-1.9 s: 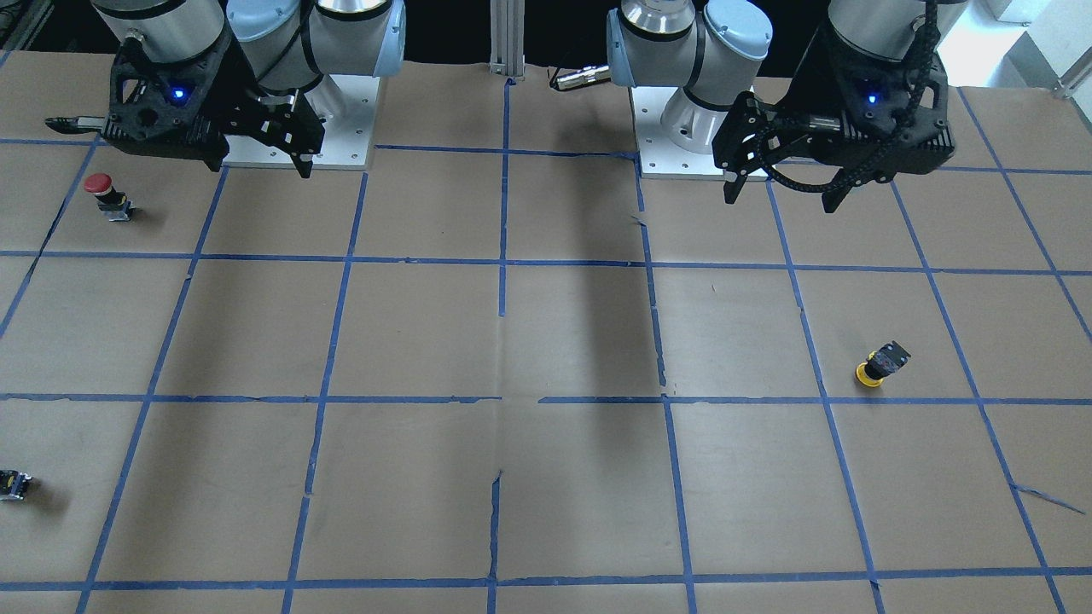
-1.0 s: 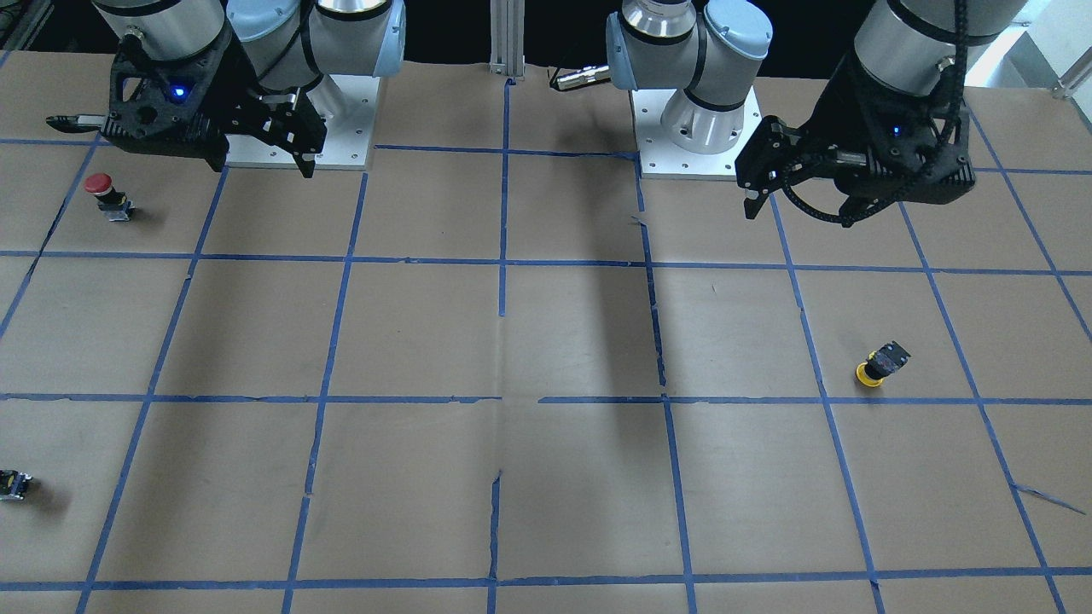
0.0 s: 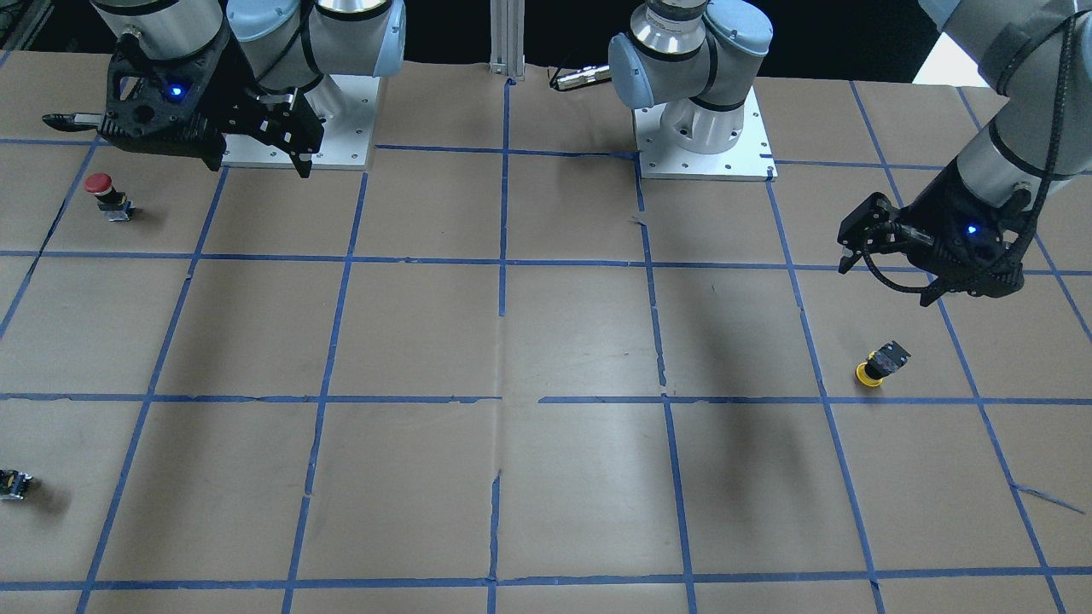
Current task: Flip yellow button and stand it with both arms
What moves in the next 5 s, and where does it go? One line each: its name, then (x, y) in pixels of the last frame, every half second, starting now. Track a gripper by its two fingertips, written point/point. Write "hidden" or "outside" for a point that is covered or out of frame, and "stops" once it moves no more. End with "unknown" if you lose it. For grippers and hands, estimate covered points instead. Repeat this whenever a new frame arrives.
robot's left gripper: (917, 300)/(843, 270) (930, 345)/(864, 310) (943, 365)/(886, 328) (929, 366)/(876, 327) (915, 366)/(864, 328) (911, 373)/(861, 335) (906, 380)/(857, 342) (912, 384)/(862, 345) stops

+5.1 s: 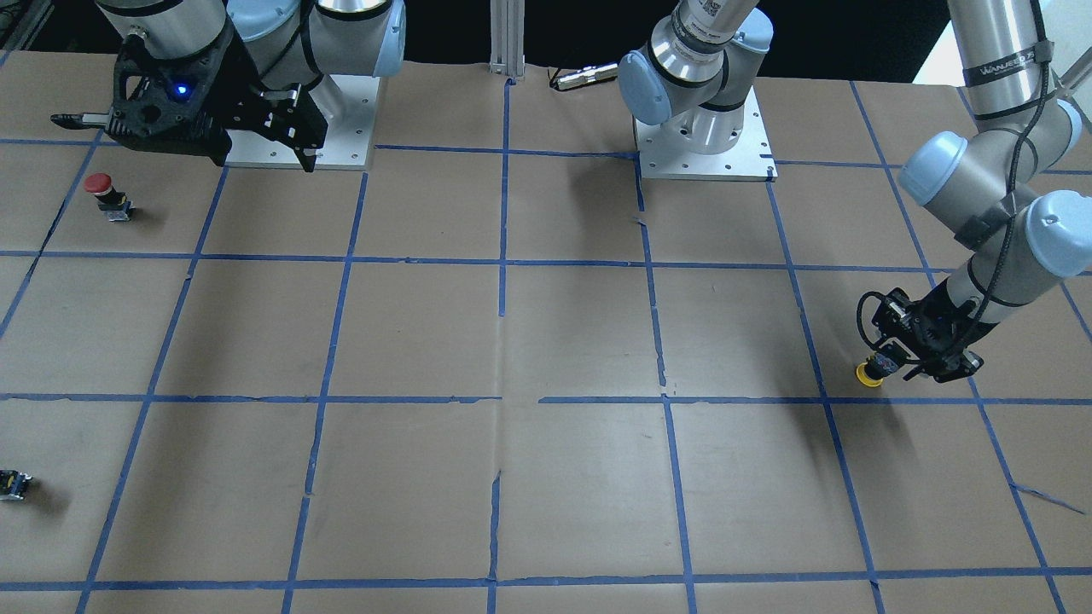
yellow push button: (882, 365) (874, 355) (831, 334) (719, 292) (612, 249) (542, 196) (473, 143) (452, 134) stops
robot's left gripper: (907, 378)/(872, 345) (901, 369)/(881, 350) (861, 339)/(842, 318) (755, 312)/(738, 287) (628, 249)/(613, 218) (530, 164)/(517, 126) (492, 148)/(480, 107) (476, 148)/(464, 106) stops
robot's right gripper: (303, 162)/(222, 156) (303, 162)/(222, 156) (303, 163)/(222, 156) (290, 166)/(215, 160) (263, 172)/(217, 155) (285, 184)/(275, 151) (314, 163)/(322, 112) (346, 139)/(354, 78) (370, 146)/(374, 87) (406, 135)/(403, 79) (403, 138)/(401, 82)

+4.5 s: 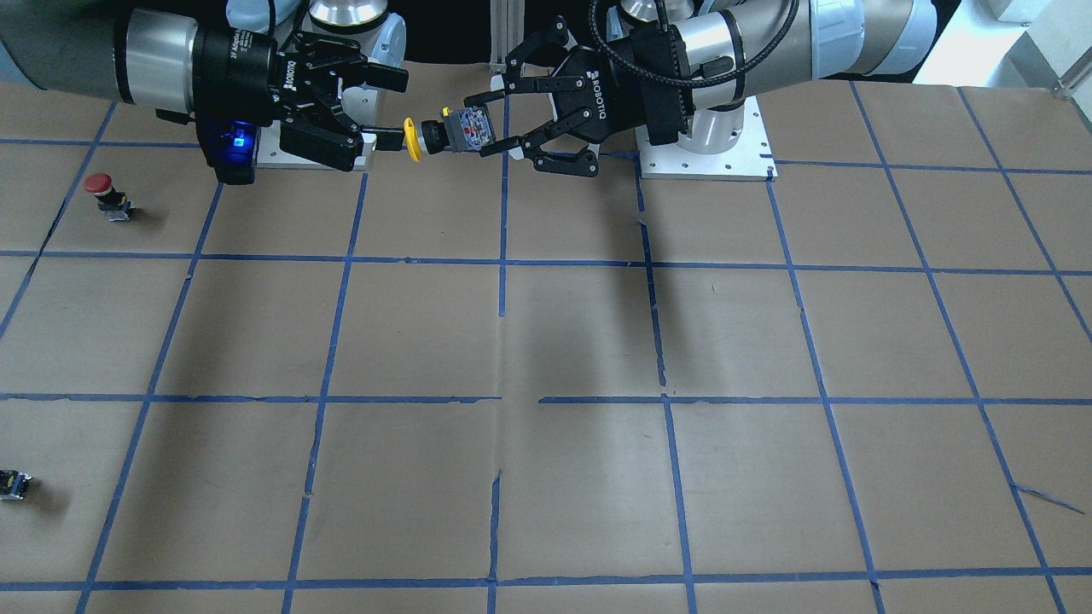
robot's right gripper: (404, 136)/(402, 79) (406, 137)/(403, 80) (386, 143)/(388, 86) (395, 142)/(396, 84) (402, 145)/(404, 86) (419, 144)/(418, 86) (428, 135)/(427, 93) (429, 127)/(428, 102) (429, 126)/(428, 102) (425, 123)/(425, 101) (411, 125)/(408, 71)

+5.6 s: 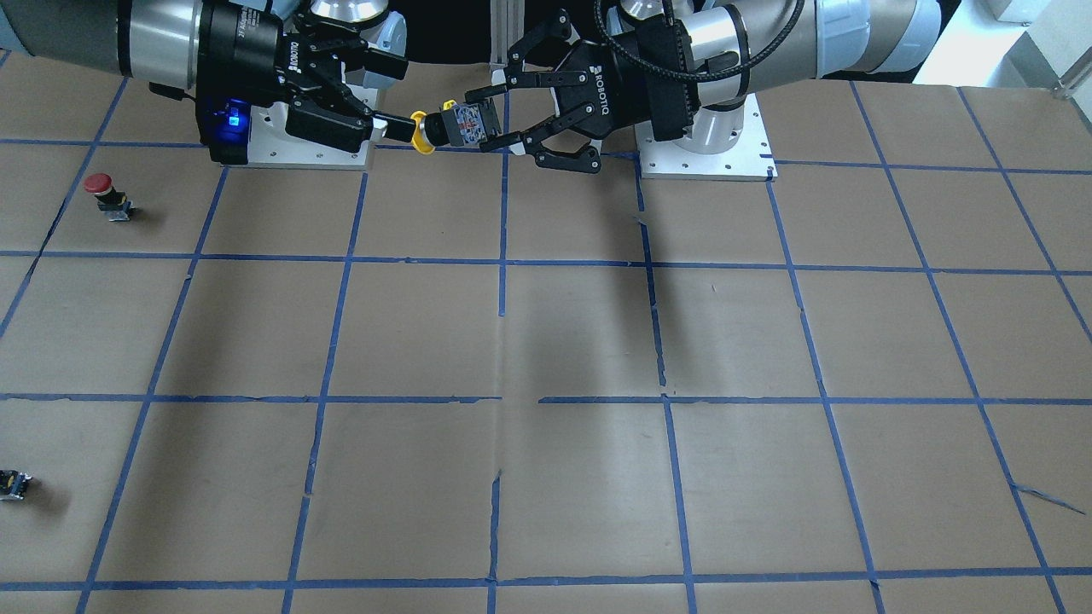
yellow push button: (454, 126) (453, 125) (452, 125) (452, 125) (452, 125) (452, 123) (451, 121) (450, 121) (402, 135) (339, 152) (276, 170)
robot's left gripper: (475, 141)/(462, 99) (475, 141)/(462, 98) (475, 140)/(462, 97) (475, 140)/(463, 97) (475, 139)/(462, 96) (475, 139)/(462, 96) (474, 139)/(462, 96) (475, 138)/(463, 96) (496, 159)/(470, 66) (556, 191)/(525, 93) (600, 246)/(559, 172)
robot's right gripper: (409, 124)/(403, 66) (406, 139)/(407, 77) (412, 159)/(413, 94) (430, 154)/(427, 88) (431, 155)/(428, 92) (432, 151)/(430, 94) (435, 138)/(434, 109) (434, 138)/(433, 108) (433, 137)/(432, 108) (384, 159)/(381, 133) (269, 181)/(252, 169)

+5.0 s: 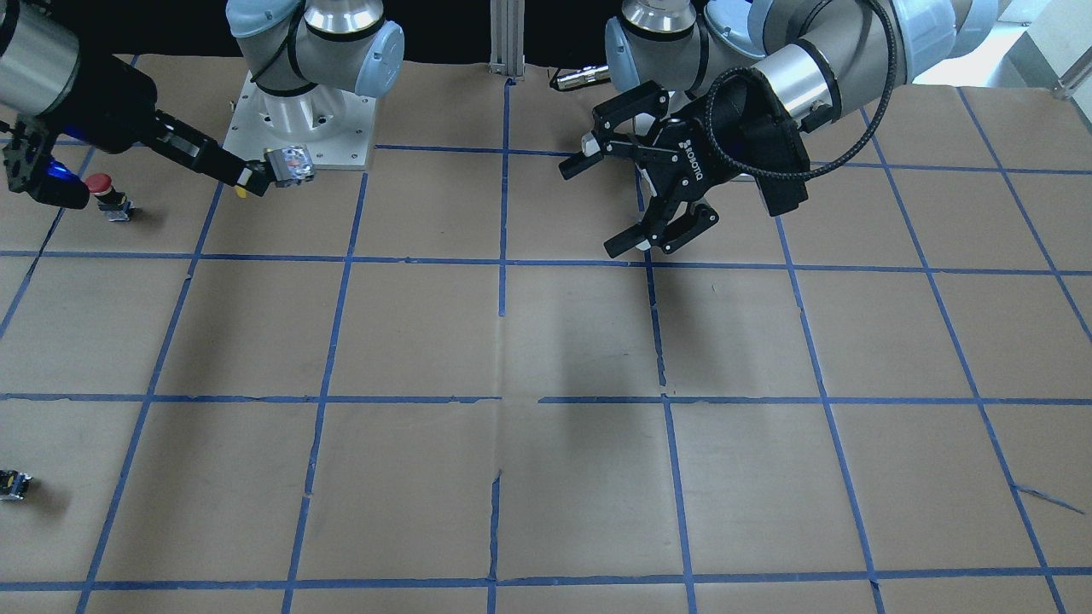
yellow push button: (275, 171) (155, 214) (41, 256) hidden hidden hidden hidden hidden (20, 348) (42, 351) (45, 354)
robot's left gripper: (600, 247)/(559, 174) (658, 260)/(600, 213) (692, 233)/(615, 203) (725, 221)/(642, 204) (740, 208)/(657, 198) (738, 208)/(655, 199) (738, 211)/(655, 202) (738, 213)/(656, 204) (758, 210)/(673, 203) (780, 210)/(694, 204) (783, 213)/(698, 208)
robot's right gripper: (267, 181)/(250, 170) (135, 214)/(103, 218) (48, 255)/(8, 269) (0, 290)/outside outside outside outside outside (17, 339)/outside (48, 342)/(17, 359) (50, 348)/(19, 365)

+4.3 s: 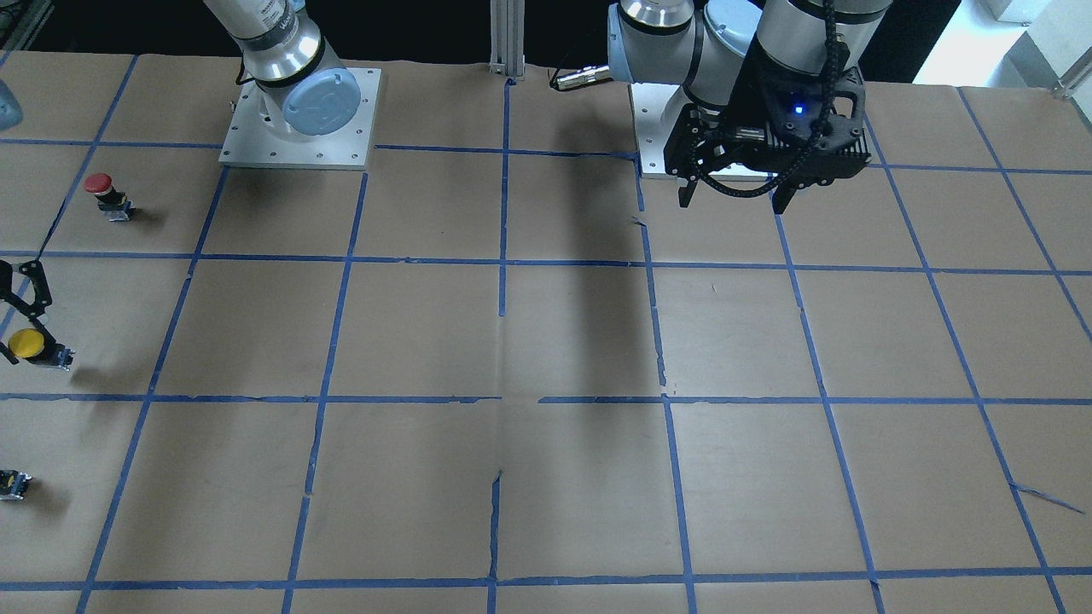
robot's left gripper: (772, 209)/(686, 202) (783, 211)/(698, 206) (783, 214)/(698, 209) (786, 214)/(701, 209) (788, 215)/(702, 210) (791, 214)/(704, 209) stops
robot's right gripper: (43, 340)/(11, 358) (49, 346)/(17, 363) (49, 348)/(18, 365) (52, 348)/(19, 367) (58, 339)/(4, 369) (44, 328)/outside (1, 303)/outside (30, 290)/outside (68, 275)/outside (154, 229)/(80, 213) (241, 154)/(157, 138)

